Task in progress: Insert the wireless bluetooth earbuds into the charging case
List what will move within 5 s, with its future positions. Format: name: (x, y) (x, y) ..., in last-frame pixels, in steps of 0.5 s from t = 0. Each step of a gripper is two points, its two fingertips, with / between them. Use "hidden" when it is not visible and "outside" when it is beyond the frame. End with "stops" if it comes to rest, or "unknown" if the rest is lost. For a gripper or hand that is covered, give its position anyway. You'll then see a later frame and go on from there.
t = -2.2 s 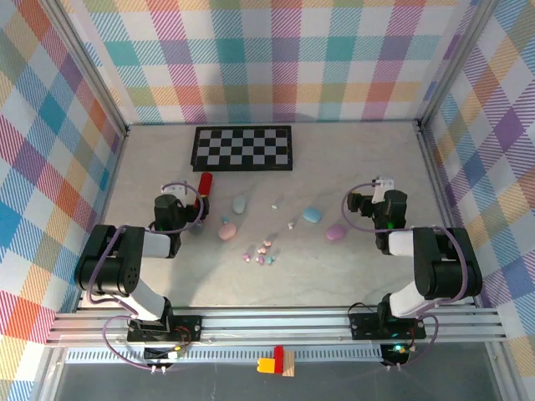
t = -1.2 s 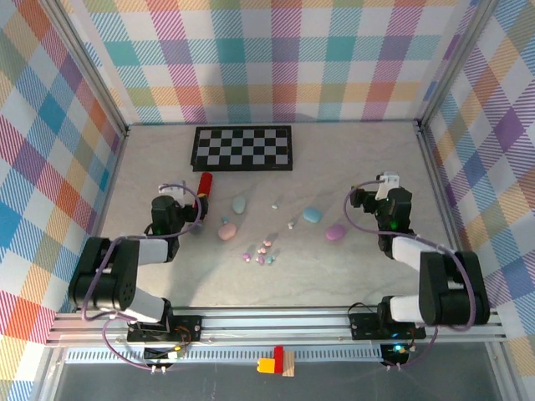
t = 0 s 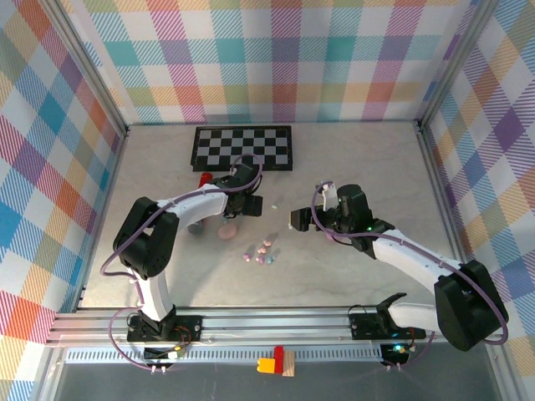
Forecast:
mint green charging case: hidden hidden hidden (265, 197) (275, 205) (282, 210) (287, 199) (296, 181) (297, 174) stops
robot's left gripper: (228, 205)/(253, 207) (233, 208)/(247, 209) (235, 207)/(245, 208) (254, 199)/(261, 204) (276, 211)/(280, 219) (279, 212)/(283, 220) (278, 198)/(287, 218) (282, 179)/(293, 205) (295, 168)/(304, 192) (303, 169)/(308, 186) (304, 170)/(308, 182)
robot's right gripper: (291, 214)/(312, 209) (290, 211)/(311, 206) (292, 210)/(314, 209) (296, 193)/(311, 201) (287, 205)/(295, 214) (284, 209)/(288, 213) (291, 198)/(293, 201) (303, 180)/(303, 184) (306, 172)/(305, 175) stops

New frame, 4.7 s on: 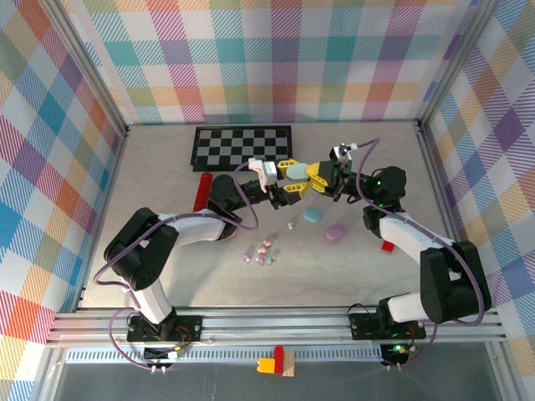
mint green charging case: (298, 172) (299, 174) (297, 181) (292, 192) (290, 194) (288, 193) stops
robot's left gripper: (303, 168)/(308, 184) (304, 170)/(308, 182) (304, 178)/(307, 189) (296, 188)/(298, 199) (296, 194)/(297, 205) (294, 196)/(295, 207) (293, 196)/(294, 207) (293, 197)/(294, 208) (291, 195)/(292, 205) (292, 198)/(293, 209) (292, 202)/(291, 213)
robot's right gripper: (307, 170)/(305, 174) (307, 172)/(305, 175) (316, 164)/(313, 180) (298, 203)/(313, 183) (295, 201)/(313, 176) (296, 184)/(319, 162) (293, 183)/(315, 160) (287, 201)/(302, 172) (286, 199)/(303, 172) (288, 181)/(307, 161) (287, 193)/(292, 184)

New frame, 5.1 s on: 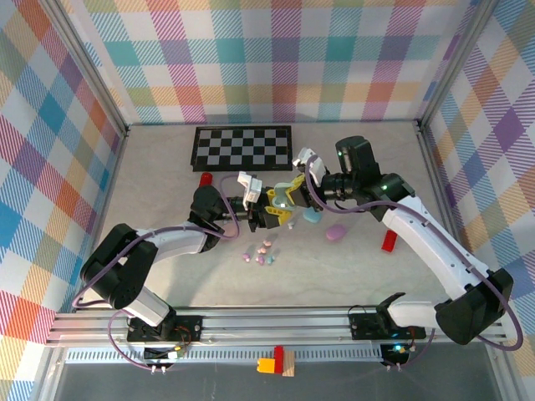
mint green charging case: (285, 196) (286, 195) (286, 195) (286, 194) (286, 192) (277, 186) (257, 179) (249, 178) (244, 178) (233, 174) (212, 161)
robot's left gripper: (292, 202)/(291, 213) (293, 199)/(291, 217) (294, 197)/(292, 213) (294, 198)/(293, 209) (292, 196)/(292, 207) (282, 190)/(283, 200) (260, 180)/(262, 189) (254, 182)/(257, 191) (250, 182)/(253, 191) (240, 178)/(243, 186) (216, 162)/(222, 169)
robot's right gripper: (287, 192)/(289, 188) (290, 189)/(290, 188) (288, 187)/(289, 186) (289, 188)/(289, 186) (298, 196)/(310, 173) (314, 182)/(331, 178) (290, 215)/(305, 220) (285, 220)/(297, 225) (281, 219)/(293, 224) (282, 219)/(296, 221) (282, 217)/(295, 216)

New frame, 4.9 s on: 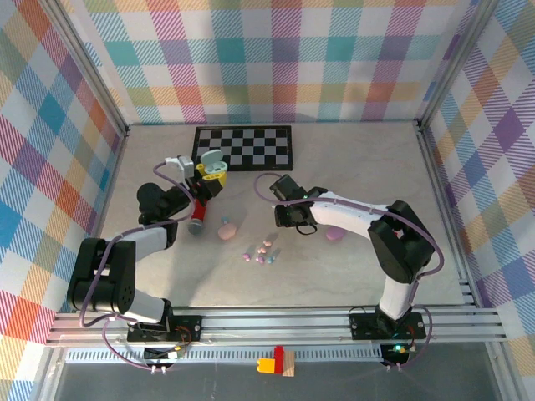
mint green charging case: (213, 162) (209, 156) (210, 155) (210, 156) (221, 160) (241, 170) (253, 179) (257, 181) stops
robot's left gripper: (219, 165)/(225, 172) (214, 160)/(220, 166) (215, 158)/(220, 165) (215, 159)/(221, 166) (223, 162)/(227, 169) (250, 175)/(252, 184) (261, 182)/(263, 192) stops
robot's right gripper: (283, 218)/(295, 217) (284, 221)/(293, 219) (285, 223)/(292, 221) (287, 223)/(291, 222) (285, 213)/(290, 213) (274, 188)/(277, 187) (263, 184)/(266, 182) (259, 185)/(262, 184) (259, 185)/(262, 183) (260, 183)/(265, 180) (262, 184)/(271, 180)

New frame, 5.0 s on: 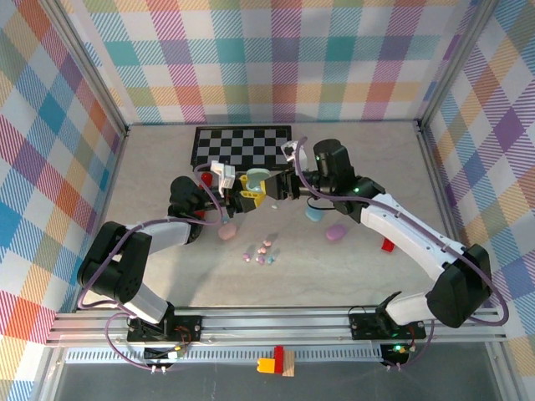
mint green charging case: (257, 180) (250, 175) (240, 175) (229, 175) (225, 173) (216, 172) (205, 170) (201, 170) (201, 170) (213, 170) (235, 170)
mint green earbud: hidden (256, 180) (246, 179) (236, 178) (232, 177) (222, 175) (211, 174) (206, 173) (206, 173) hidden hidden
robot's left gripper: (264, 184)/(265, 194) (255, 178)/(257, 188) (236, 177)/(239, 186) (233, 177)/(236, 186) (233, 177)/(236, 186) (221, 173)/(226, 180) (205, 173)/(211, 179) (205, 173)/(211, 179) (205, 173)/(211, 179) (215, 173)/(220, 180) (239, 170)/(244, 178)
robot's right gripper: (262, 184)/(271, 180) (283, 192)/(296, 188) (273, 196)/(286, 195) (265, 203)/(278, 202) (265, 206)/(278, 206) (270, 207)/(284, 204) (268, 206)/(276, 201) (272, 208)/(277, 204) (273, 207)/(276, 204) (279, 193)/(283, 192) (269, 175)/(272, 174)

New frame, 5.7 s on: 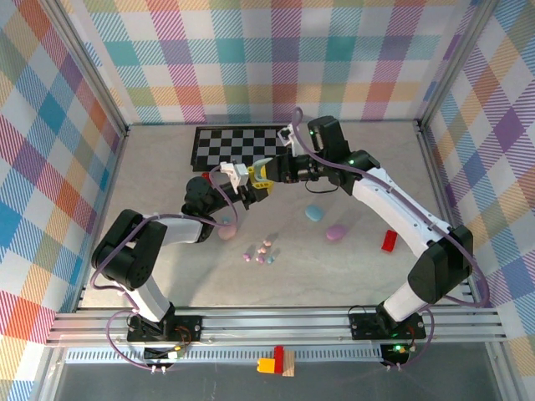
mint green charging case: (264, 170) (268, 172) (269, 171) (270, 170) (270, 172) (271, 176) (271, 175) (271, 169) (275, 172) (280, 175) (283, 177)
robot's left gripper: (269, 171)/(274, 181) (274, 173)/(278, 183) (274, 172)/(279, 182) (275, 170)/(280, 180) (276, 171)/(281, 180) (276, 176)/(280, 185) (274, 172)/(279, 181) (275, 166)/(279, 176) (276, 164)/(280, 174) (266, 165)/(279, 191) (251, 183)/(268, 207)
robot's right gripper: (262, 174)/(265, 174) (262, 174)/(265, 174) (263, 173)/(268, 173) (265, 171)/(272, 171) (266, 164)/(271, 162) (262, 161)/(268, 160) (278, 159)/(289, 160) (277, 163)/(281, 171) (274, 167)/(275, 172) (280, 166)/(282, 170) (282, 187)/(286, 190)

